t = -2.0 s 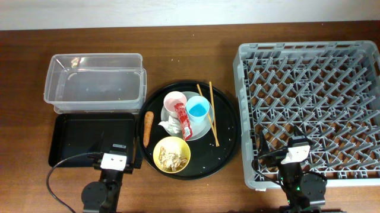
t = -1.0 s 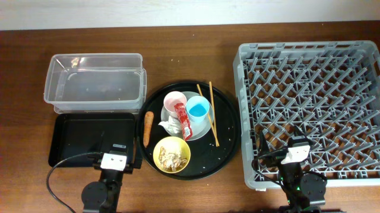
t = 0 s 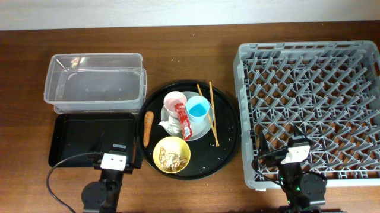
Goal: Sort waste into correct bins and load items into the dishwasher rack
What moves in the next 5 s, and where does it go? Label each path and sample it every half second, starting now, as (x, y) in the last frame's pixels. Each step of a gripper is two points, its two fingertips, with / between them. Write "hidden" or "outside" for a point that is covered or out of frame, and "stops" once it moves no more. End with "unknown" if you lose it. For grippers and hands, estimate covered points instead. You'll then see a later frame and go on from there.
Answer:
red wrapper: (183, 121) (183, 121) (183, 121) (184, 121) (184, 122) (162, 110) (104, 96) (74, 95) (81, 83) (90, 89) (94, 96)
robot's left gripper: (104, 132)/(137, 137) (109, 129)/(142, 137) (104, 94)/(141, 107) (166, 106)/(179, 109) (174, 117)/(187, 119) (186, 117)/(186, 117) (73, 100)/(73, 100) (62, 101)/(62, 101) (69, 78)/(69, 78) (75, 84)/(95, 68) (163, 93)/(169, 93)

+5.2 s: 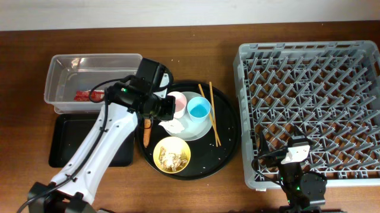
crumpled white napkin: (172, 125) (172, 125) (172, 125) hidden hidden hidden hidden (133, 89) stops
robot's left gripper: (163, 109)/(173, 110) (160, 122)/(174, 123) (162, 124)/(176, 126) (170, 126)/(183, 129) (175, 131)/(175, 131) (150, 92)/(150, 92) (115, 80)/(115, 80) (105, 83)/(133, 78) (140, 118)/(151, 117) (147, 129)/(157, 129) (192, 154)/(200, 158)

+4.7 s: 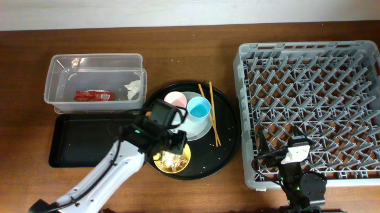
yellow bowl: (172, 154) (172, 154) (172, 154) (172, 153) (169, 151) (163, 142) (164, 141) (163, 136) (117, 136) (85, 128) (78, 121)
rice and food scraps: (172, 159) hidden hidden hidden hidden hidden hidden hidden (97, 140) (87, 142) (81, 145)
robot's left gripper: (177, 138)/(186, 141) (189, 152)/(197, 156) (183, 154)/(192, 157) (185, 154)/(191, 157) (187, 156)/(187, 156) (181, 146)/(181, 146) (181, 152)/(184, 154) (182, 145)/(182, 145) (117, 126)/(117, 126) (82, 123)/(82, 123) (72, 117)/(72, 117)

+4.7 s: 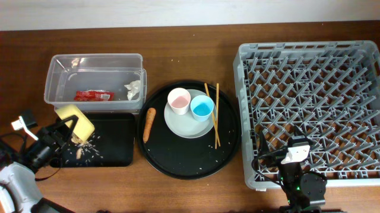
yellow bowl: (75, 122) (80, 120) (85, 119) (94, 120) (176, 128) (194, 143) stops
orange carrot: (148, 125) (148, 125) (148, 125) (148, 125) (148, 125) (148, 125) (148, 125) (149, 125) hidden (123, 143) hidden
robot's left gripper: (77, 118)/(77, 118) (72, 117)/(72, 117) (83, 115)/(83, 115) (89, 115)/(89, 115) (208, 132)/(208, 132) (204, 142)/(214, 145) (142, 114)/(154, 115) (146, 124)/(156, 125) (133, 120)/(137, 120) (115, 128)/(134, 123) (172, 141)/(189, 141)

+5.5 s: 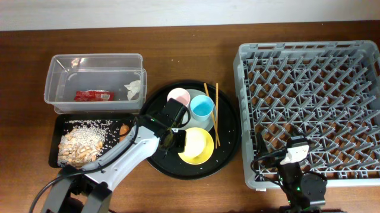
yellow bowl: (195, 146) (195, 146) (195, 146) (195, 145) (230, 104) (288, 47) (298, 57) (286, 74) (283, 76) (279, 81) (277, 83)
robot's left gripper: (171, 144)/(182, 145) (172, 136)/(185, 137) (139, 116)/(160, 114) (137, 117)/(158, 114) (137, 118)/(158, 115) (132, 121)/(162, 117) (132, 121)/(162, 117) (132, 122)/(161, 118) (132, 121)/(162, 117) (132, 120)/(162, 116) (154, 92)/(176, 90)
robot's right gripper: (260, 133)/(292, 129) (257, 126)/(287, 127) (203, 141)/(219, 136) (207, 139)/(212, 137) (205, 135)/(206, 135) (340, 38)/(340, 38) (307, 64)/(310, 63) (260, 67)/(281, 59) (293, 73)/(300, 73) (289, 66)/(293, 66) (276, 75)/(293, 80)

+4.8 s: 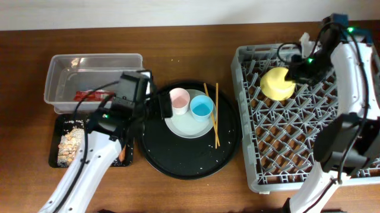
pink cup: (179, 101) (179, 102) (177, 97) (180, 88) (182, 82) (180, 81) (191, 113) (207, 152) (210, 156) stops
blue cup: (202, 108) (202, 108) (202, 108) (202, 108) (202, 108) (202, 108) (200, 107) (199, 107) (192, 111) (170, 92) (173, 87)
wooden chopstick: (213, 114) (213, 114) (213, 114) (213, 114) (213, 114) (213, 114) (214, 104) (218, 93) stops
robot's left gripper: (140, 105)/(169, 102) (169, 99)/(172, 98) (159, 89)/(159, 89) (170, 78)/(170, 78) (169, 78)/(169, 78) (166, 77)/(166, 77) (165, 87)/(167, 86) (170, 106)/(170, 106) (188, 112)/(188, 112) (158, 80)/(158, 80) (177, 88)/(177, 88)
robot's right gripper: (287, 78)/(293, 79) (275, 79)/(292, 85) (274, 79)/(292, 86) (190, 102)/(196, 94) (188, 96)/(192, 85) (185, 96)/(188, 81) (183, 91)/(185, 79) (211, 96)/(225, 89) (231, 95)/(253, 90) (204, 88)/(210, 79) (185, 97)/(182, 83)

